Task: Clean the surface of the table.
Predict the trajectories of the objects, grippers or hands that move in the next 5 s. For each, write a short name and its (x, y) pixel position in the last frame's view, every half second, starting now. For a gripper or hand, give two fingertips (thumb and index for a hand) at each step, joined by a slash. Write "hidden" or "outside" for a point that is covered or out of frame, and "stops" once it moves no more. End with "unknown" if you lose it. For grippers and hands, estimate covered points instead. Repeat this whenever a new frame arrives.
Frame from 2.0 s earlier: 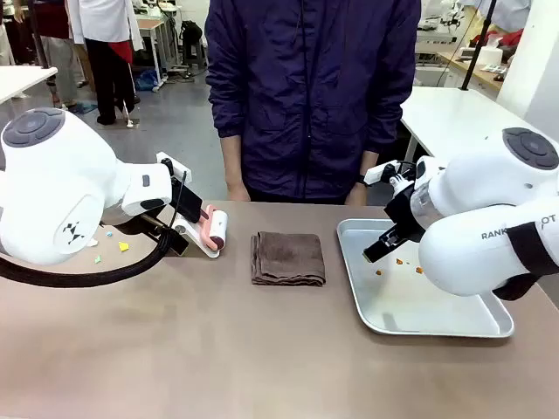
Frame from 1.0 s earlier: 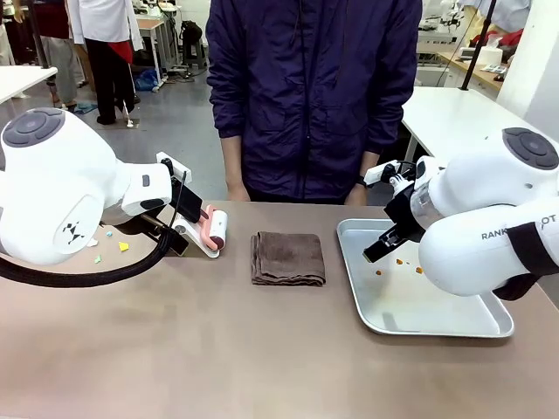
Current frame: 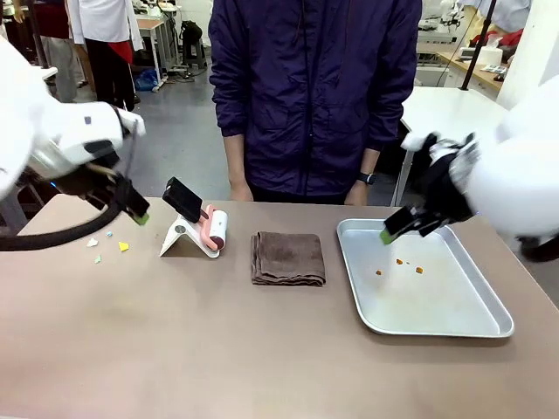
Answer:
robot's left gripper: (146, 223)/(107, 208) (121, 168)/(95, 182) outside outside outside outside (96, 134)/(92, 158) (139, 194)/(123, 206) (150, 192)/(132, 208) (153, 183)/(134, 202) (158, 177)/(139, 198)
robot's right gripper: (418, 233)/(383, 238) (435, 207)/(414, 183) (472, 218)/(474, 181) outside (542, 250)/(553, 212) (541, 243)/(550, 206) (450, 204)/(435, 180) (375, 209)/(350, 196) (346, 238)/(315, 229) (342, 234)/(309, 223) (343, 235)/(310, 226)

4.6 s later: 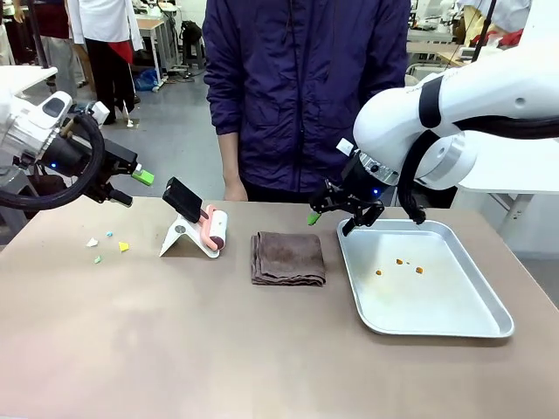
pink lint roller with black handle: (197, 216) (197, 216) (197, 216) (197, 216) (197, 216) (197, 216) (199, 215) (200, 214) (199, 213) (205, 186) (144, 197)
brown cloth: (287, 258) (287, 258) (287, 258) (287, 258) (287, 258) (287, 258) (289, 258) (290, 258) (291, 258) (289, 256) (348, 251)
robot's left gripper: (153, 183)/(134, 203) (165, 171)/(146, 193) (188, 183)/(165, 203) (186, 189)/(161, 208) (187, 191)/(163, 209) (189, 192)/(166, 210) (189, 194)/(172, 208) (187, 198)/(181, 203) (186, 197)/(181, 202) (189, 174)/(184, 180) (125, 142)/(124, 151)
robot's right gripper: (342, 234)/(309, 223) (341, 236)/(307, 229) (323, 242)/(287, 237) (320, 246)/(284, 242) (329, 256)/(293, 253) (330, 258)/(294, 254) (313, 260)/(305, 259) (310, 257)/(303, 256) (308, 257)/(305, 256) (303, 245)/(300, 244) (303, 214)/(301, 212)

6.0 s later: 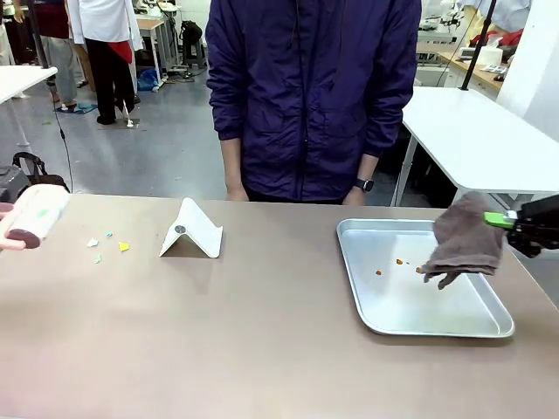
pink lint roller with black handle: (22, 219) (12, 230) (13, 231) (13, 231) (13, 231) (13, 231) (15, 230) (18, 228) (21, 225) (30, 228) (45, 233)
brown cloth: (466, 241) (481, 249) stops
hand on the left: (247, 210)/(240, 221) (246, 211)/(239, 222) (245, 211)/(238, 222) (247, 210)/(240, 220) (245, 181)/(241, 193) (201, 168)/(176, 174) (172, 173)/(131, 175) (173, 176)/(132, 178) (173, 178)/(133, 181) (184, 183)/(151, 186) (202, 189)/(181, 192)
hand on the right: (342, 214)/(348, 223) (344, 216)/(350, 226) (343, 216)/(349, 225) (342, 213)/(348, 223) (339, 214)/(345, 223) (337, 214)/(344, 223) (337, 214)/(343, 223) (337, 213)/(343, 223) (337, 213)/(343, 223) (333, 213)/(340, 222) (327, 212)/(333, 222)
robot's left gripper: outside outside outside outside outside outside outside outside outside outside (9, 240)/(7, 247)
robot's right gripper: (478, 221)/(479, 218) (498, 234)/(499, 231) stops

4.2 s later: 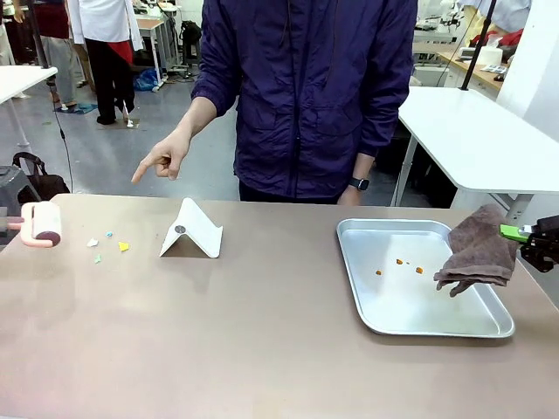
pink lint roller with black handle: (22, 224) (36, 230) (51, 235) (67, 238) (94, 233) (90, 218) (54, 197) (4, 223) (6, 229) stops
blue paper scrap: (109, 234) (109, 234) (109, 234) (109, 234) hidden hidden hidden (2, 233) (10, 236) stops
hand on the left: (173, 179)/(133, 182) (191, 185)/(163, 189) (210, 191)/(193, 195) (223, 199)/(216, 204) (214, 213)/(207, 223) (210, 214)/(204, 224) (217, 209)/(210, 219) (226, 205)/(218, 215) (233, 202)/(226, 211) stops
hand on the right: (337, 213)/(343, 223) (331, 213)/(337, 222) (324, 212)/(331, 222) (319, 211)/(326, 220) (321, 209)/(328, 219) (323, 208)/(330, 217) (321, 203)/(328, 211) (321, 202)/(328, 210) (329, 203)/(335, 213) (335, 204)/(341, 214) (339, 205)/(346, 215)
robot's left gripper: outside outside (15, 240)/(14, 248) (39, 237)/(38, 245) (69, 231)/(67, 239) (80, 225)/(79, 233) (13, 197)/(15, 206) outside outside stops

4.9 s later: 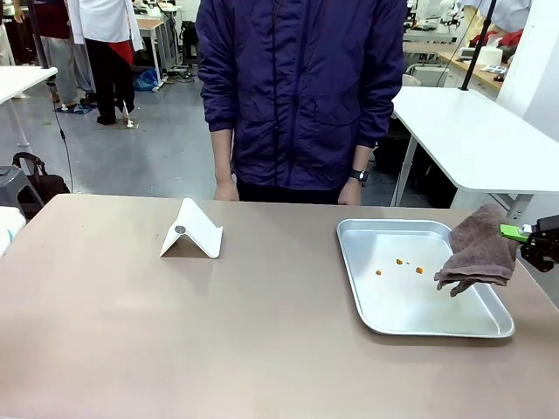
brown cloth: (479, 251) (479, 251) (469, 254) (458, 264) (453, 271) (436, 271) (411, 273) (391, 273) (391, 265) (392, 257) (413, 245)
robot's right gripper: (497, 233)/(499, 231) (497, 233)/(499, 231) (476, 232)/(476, 230) (470, 251)/(468, 249) (452, 260)/(450, 259) (430, 258)/(428, 257) (400, 261)/(398, 260) (377, 263)/(375, 263) (373, 255)/(371, 254) (391, 247)/(389, 246) (418, 254)/(416, 253)

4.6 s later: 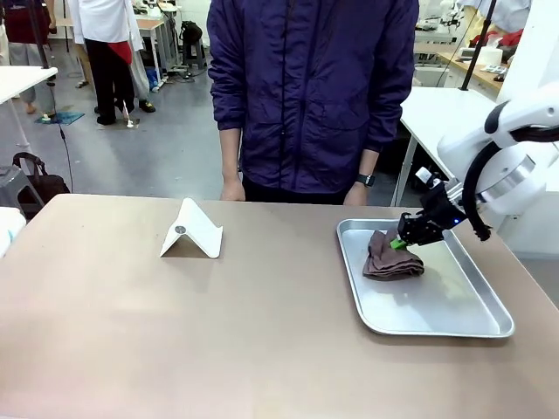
brown cloth: (392, 256) (418, 242) (443, 229) (469, 216) (531, 224) (544, 227) (543, 227) (467, 219) (419, 230) (381, 240) (380, 246)
robot's right gripper: (394, 249)/(392, 248) (426, 255)/(424, 253) (438, 236)/(437, 234) (486, 199)/(487, 196) outside outside outside (487, 202)/(488, 200) (407, 214)/(407, 212) (383, 225)/(382, 223) (367, 243)/(366, 242)

